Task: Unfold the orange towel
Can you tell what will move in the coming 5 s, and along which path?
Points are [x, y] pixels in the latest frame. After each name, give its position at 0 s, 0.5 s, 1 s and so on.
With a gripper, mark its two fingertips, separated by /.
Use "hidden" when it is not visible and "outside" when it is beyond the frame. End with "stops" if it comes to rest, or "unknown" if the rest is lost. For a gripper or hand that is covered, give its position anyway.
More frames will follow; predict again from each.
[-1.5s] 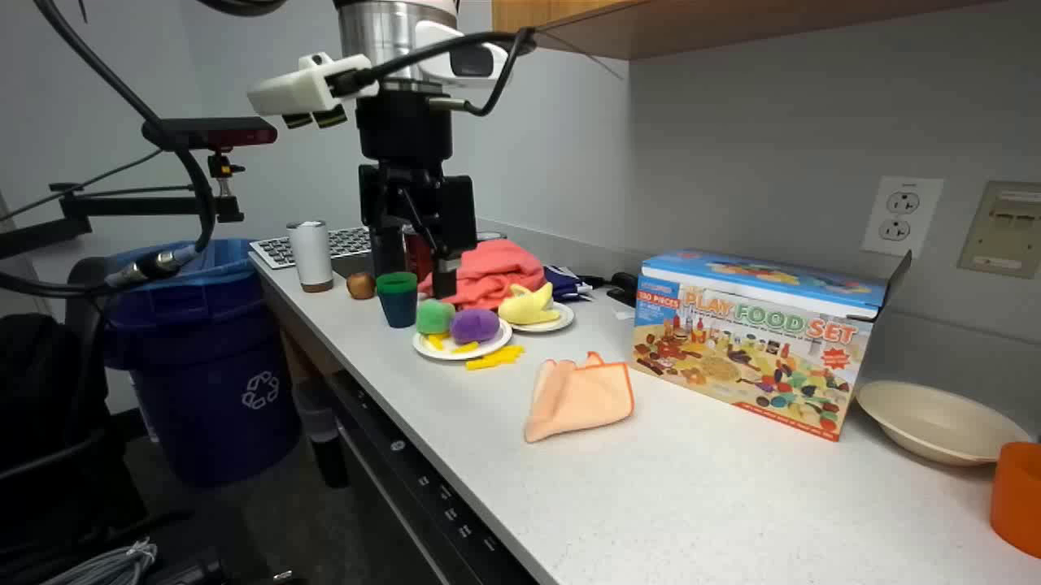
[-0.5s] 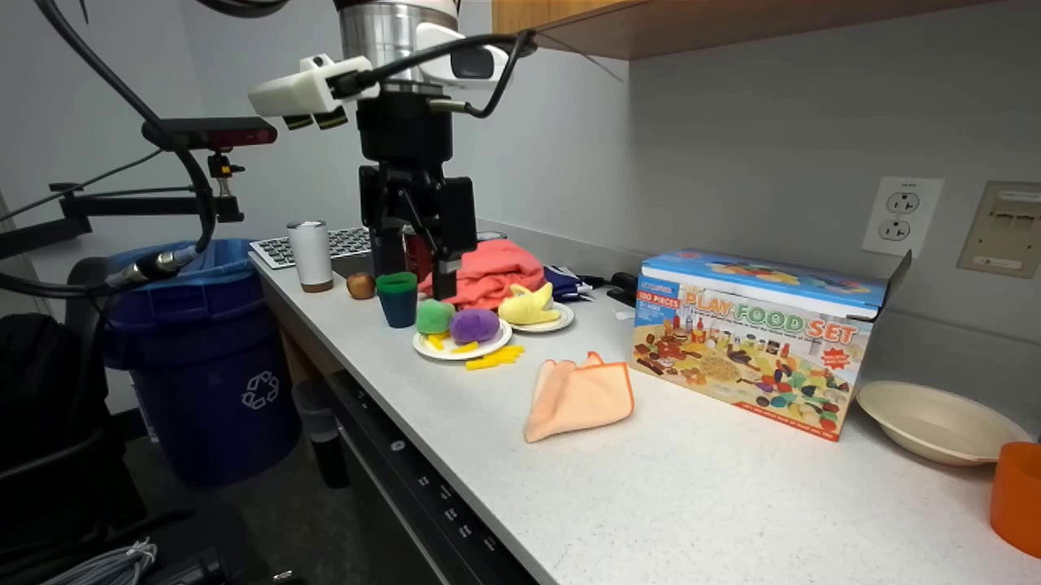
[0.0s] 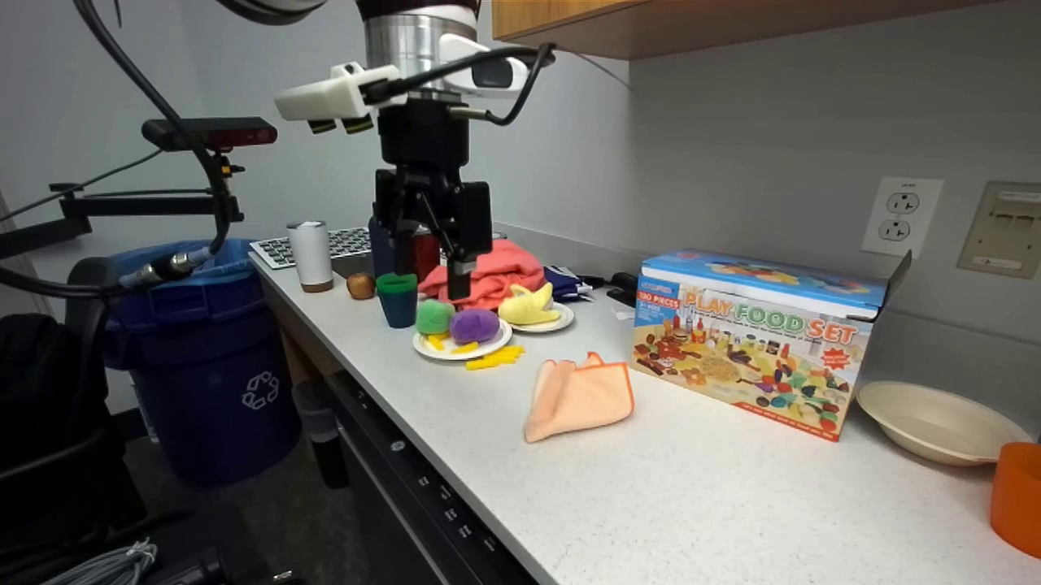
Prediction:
orange towel: [581, 398] [581, 398] [581, 398] [581, 398] [581, 398] [581, 398] [581, 398] [585, 400] [591, 404] [595, 414] [597, 418]
gripper: [460, 296]/[410, 275] [480, 301]/[429, 280] [538, 317]/[486, 299] [574, 340]/[525, 326] [616, 365]/[566, 357] [617, 381]/[568, 373] [609, 380]/[560, 374] [637, 384]/[585, 385] [632, 366]/[586, 377] [640, 408]/[592, 420] [680, 409]/[626, 419]

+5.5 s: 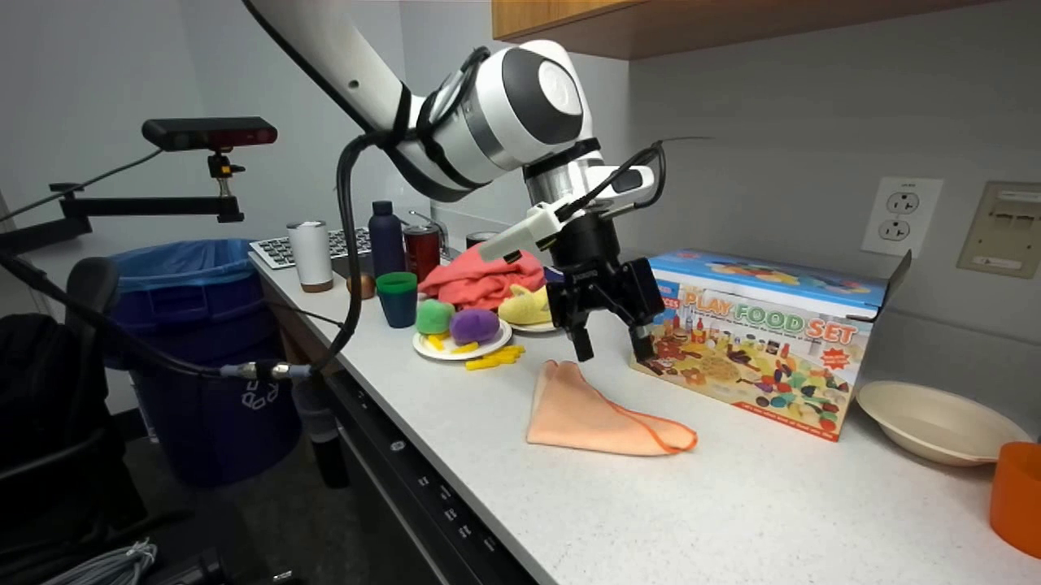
gripper: [647, 360]/[592, 361] [624, 341]/[570, 340] [621, 345]/[568, 343] [616, 353]/[567, 346] [612, 354]/[569, 341] [602, 367]/[563, 350] [593, 379]/[569, 367] [584, 373]/[582, 373] [613, 347]/[612, 347] [582, 374]/[582, 374] [568, 419]/[567, 419]

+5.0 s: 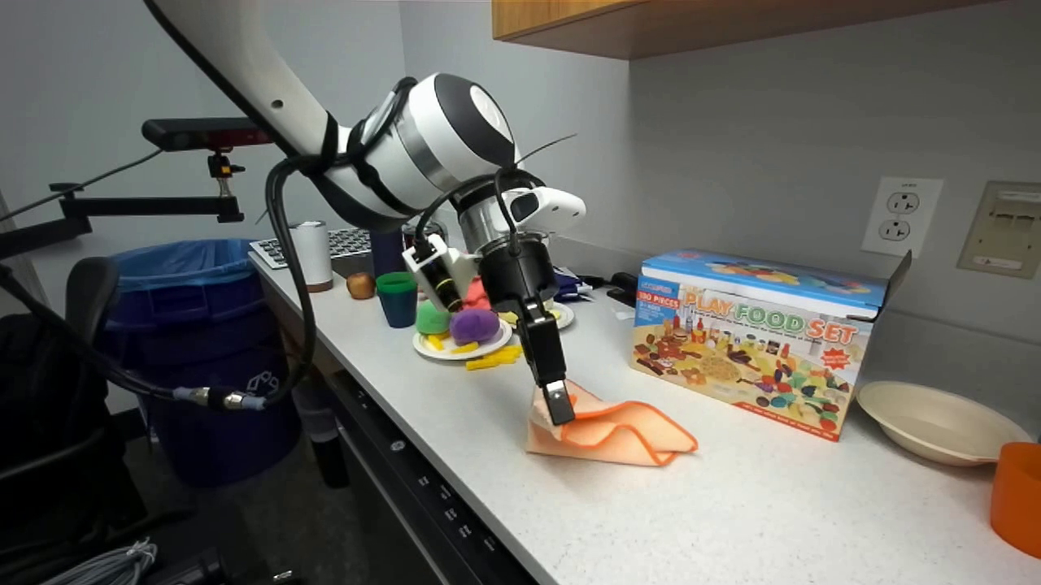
orange towel: [602, 429] [593, 449] [584, 470] [584, 470] [584, 470] [584, 470] [584, 470] [595, 471] [623, 474] [638, 473] [638, 473]
gripper: [568, 419]/[567, 419] [563, 435]/[565, 438] [554, 412]/[564, 425] [605, 410]/[597, 395] [630, 421]/[612, 393] [617, 437]/[599, 408] [604, 445]/[585, 408] [620, 451]/[599, 412] [654, 453]/[629, 414] [672, 447]/[640, 410] [698, 460]/[658, 420]

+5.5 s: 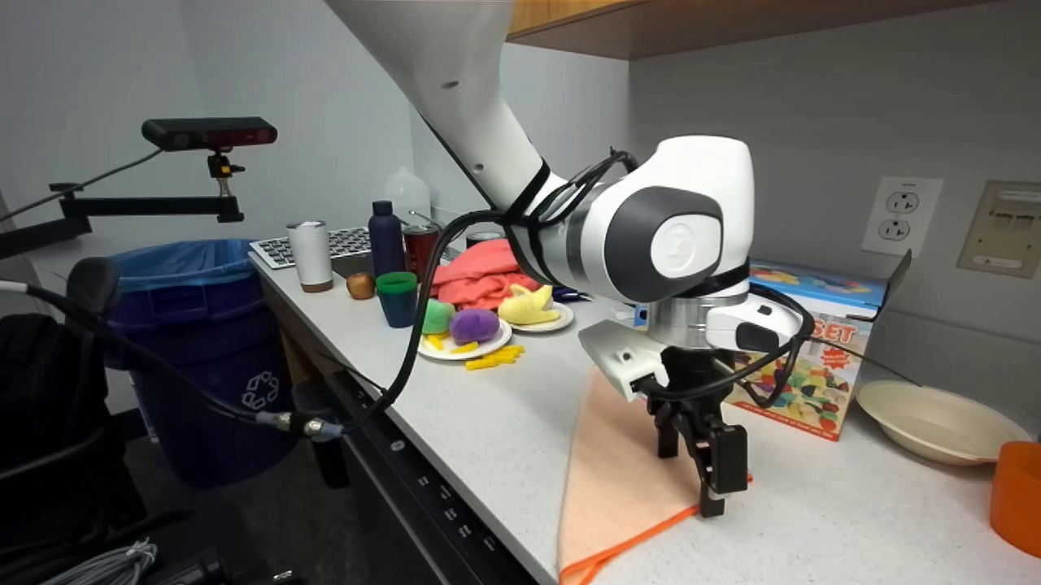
gripper: [710, 513]/[669, 462] [700, 509]/[661, 455] [687, 500]/[650, 445] [701, 507]/[660, 451] [696, 508]/[655, 452] [689, 502]/[650, 447] [693, 506]/[653, 449] [683, 517]/[644, 458] [679, 511]/[639, 453] [675, 498]/[636, 440] [661, 493]/[623, 436]

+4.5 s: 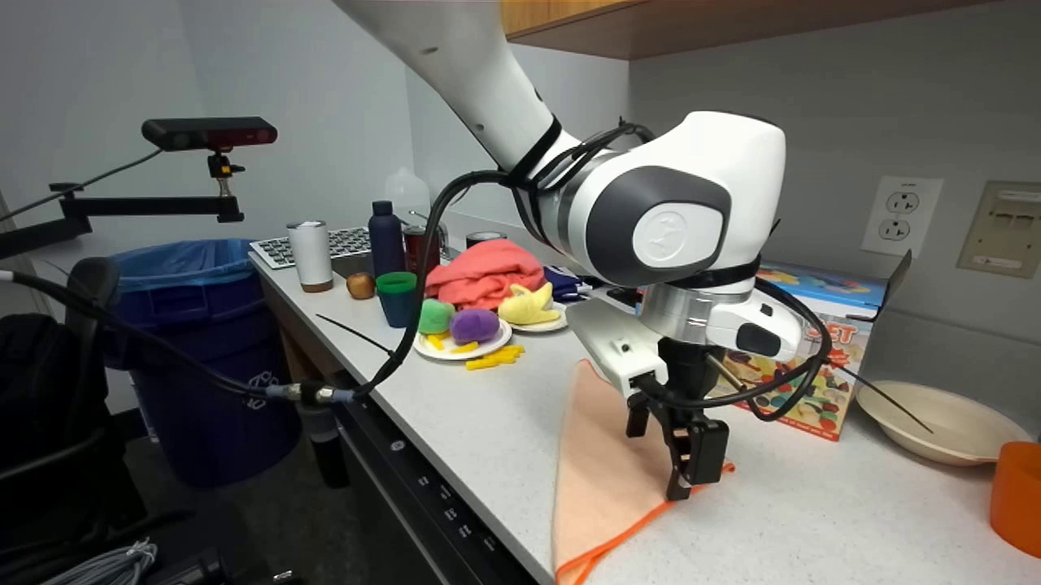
gripper: [676, 498]/[636, 441] [660, 492]/[623, 436] [685, 534]/[638, 476] [633, 538]/[590, 477] [614, 514]/[575, 453] [609, 549]/[578, 484] [610, 547]/[579, 482] [621, 557]/[587, 492] [616, 559]/[580, 492] [584, 554]/[561, 502] [620, 559]/[586, 493]

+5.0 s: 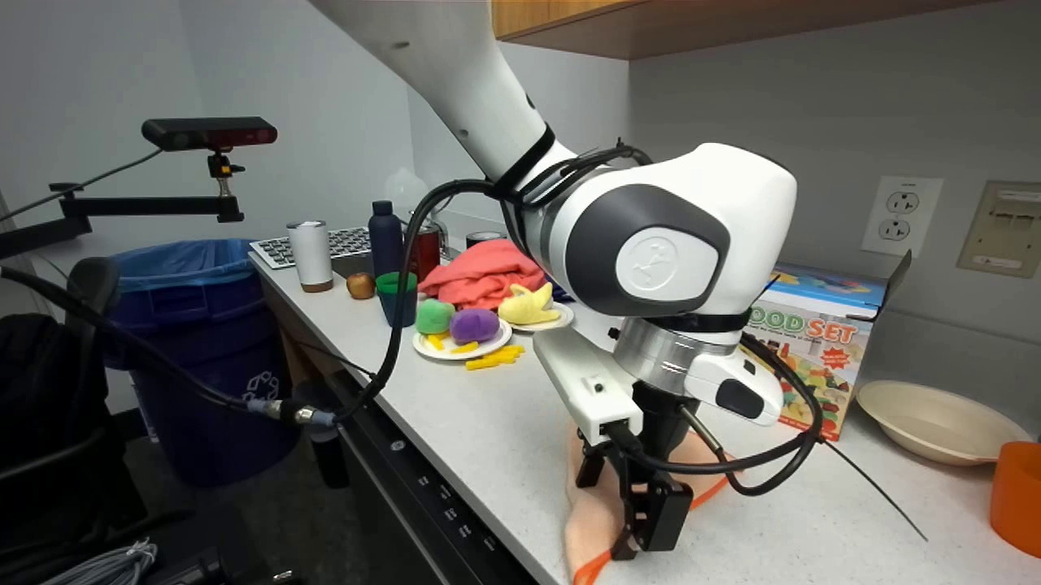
orange towel: [633, 478] [641, 471] [641, 471] [641, 471] [641, 471] [641, 471] [641, 471] [641, 471] [641, 471] [642, 469] [663, 470]
gripper: [620, 559]/[586, 493] [663, 513]/[626, 455] [656, 466]/[623, 419] [644, 453]/[626, 424] [634, 449]/[613, 412] [637, 450]/[614, 409] [685, 449]/[658, 406] [715, 454]/[689, 413] [715, 448]/[702, 426] [711, 438]/[711, 437] [739, 433]/[738, 433]

